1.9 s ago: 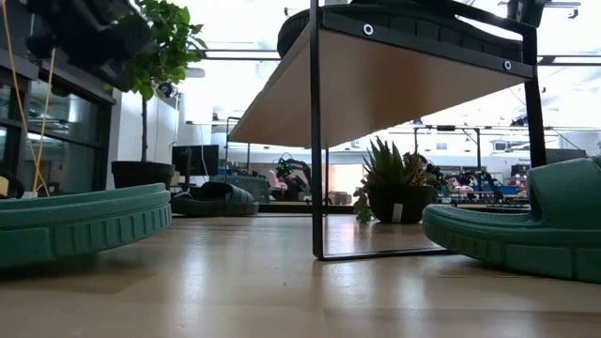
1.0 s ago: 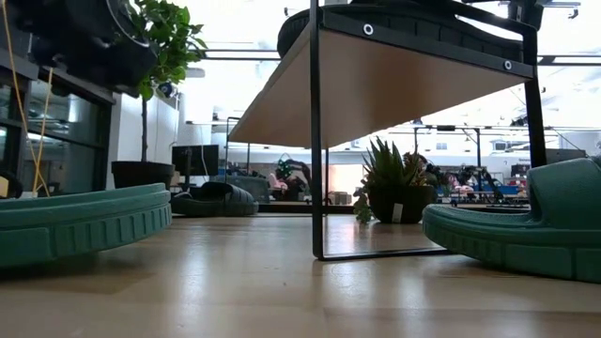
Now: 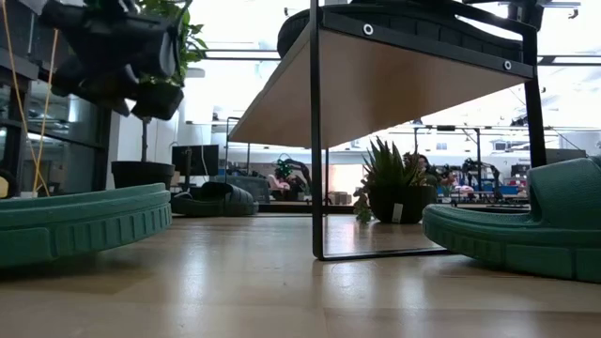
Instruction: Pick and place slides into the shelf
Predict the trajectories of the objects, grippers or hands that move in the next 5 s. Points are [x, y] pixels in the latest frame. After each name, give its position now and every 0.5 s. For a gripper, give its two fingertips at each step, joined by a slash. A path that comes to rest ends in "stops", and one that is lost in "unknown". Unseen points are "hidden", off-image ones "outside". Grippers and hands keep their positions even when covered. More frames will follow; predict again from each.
small leafy tree in black pot: [145, 104] [145, 104] [145, 104] [145, 104] [145, 104] [145, 104] [145, 104] [143, 104] [157, 104] stops
black robot gripper: [96, 101]/[128, 115] [86, 113]/[120, 122] [98, 117]/[128, 125] [109, 122]/[136, 128] [106, 126]/[137, 132] [115, 129]/[143, 134] [124, 131]/[148, 135] [131, 139]/[152, 142] [151, 152]/[168, 156] [152, 162]/[160, 161] [149, 158]/[156, 155]

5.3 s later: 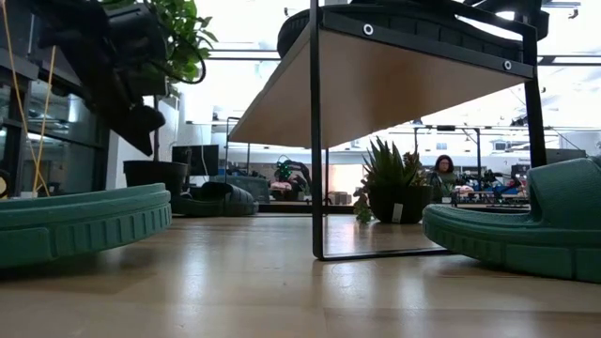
black robot gripper: [147, 156]/[153, 152] [159, 158]/[164, 155] [164, 159]/[170, 156] [154, 164]/[161, 162] [155, 167]/[161, 164] [153, 176]/[162, 174] [149, 181]/[159, 179] [148, 181]/[156, 179] [146, 180]/[154, 178] [146, 178]/[155, 177] [143, 183]/[153, 180]

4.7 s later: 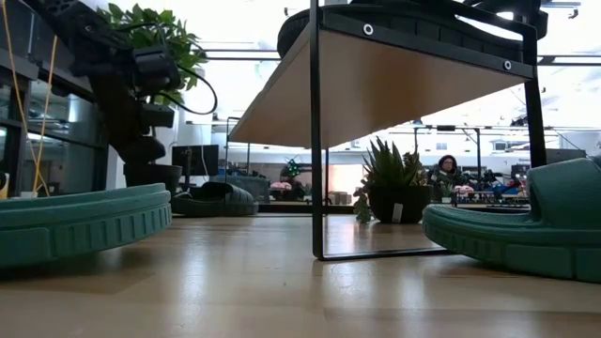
black robot gripper: [146, 178]/[156, 177] [140, 186]/[150, 183] [177, 166]/[183, 164] [180, 162]/[196, 159] [184, 173]/[208, 174] [187, 174]/[211, 174] [190, 175]/[214, 175] [193, 177]/[217, 176] [196, 188]/[222, 181] [213, 186]/[225, 176] [213, 189]/[222, 182]

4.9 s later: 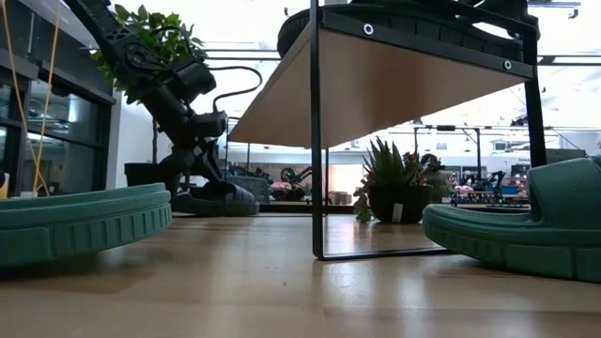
black robot gripper: [214, 189]/[224, 181] [208, 190]/[217, 184] [198, 192]/[212, 187] [186, 192]/[212, 184] [183, 188]/[216, 179] [190, 187]/[220, 178] [202, 189]/[222, 180] [210, 189]/[224, 178] [217, 191]/[227, 181] [224, 194]/[231, 188] [223, 192]/[229, 188]

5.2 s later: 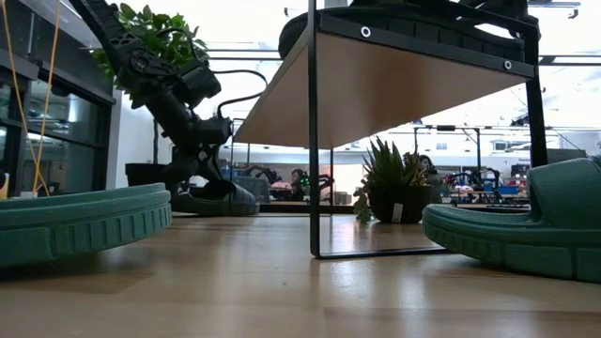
black slide sandal: [213, 198] [207, 191] [187, 184] [178, 160] [181, 108] [184, 56] [238, 17] [306, 8] [352, 17] [368, 23] [374, 25]
black robot gripper: [223, 191]/[227, 188] [210, 179]/[217, 177] [195, 172]/[203, 169] [186, 147]/[195, 144] [185, 91]/[194, 88] [184, 35]/[193, 32] [239, 3]/[247, 2] outside [352, 4]/[362, 1] [371, 11]/[380, 8] [376, 14]/[385, 10]

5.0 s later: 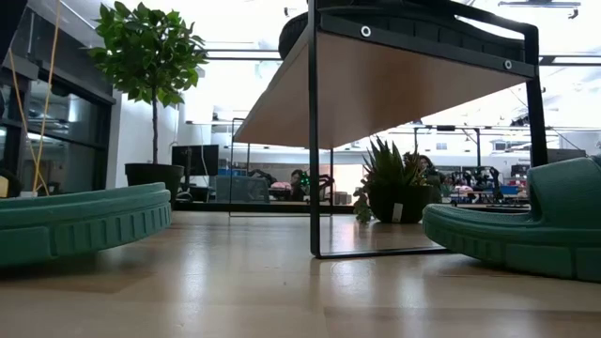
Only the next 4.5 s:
black slide sandal: [374, 25] [378, 27] [382, 30] [387, 33] [394, 36] [394, 38] hidden hidden hidden hidden
black robot gripper: [376, 14]/[385, 10] [381, 16]/[390, 12] [385, 17]/[395, 14] [392, 20]/[402, 15] [406, 23]/[417, 16] [405, 23]/[424, 12] [387, 19]/[411, 8] [376, 23]/[399, 11] stops

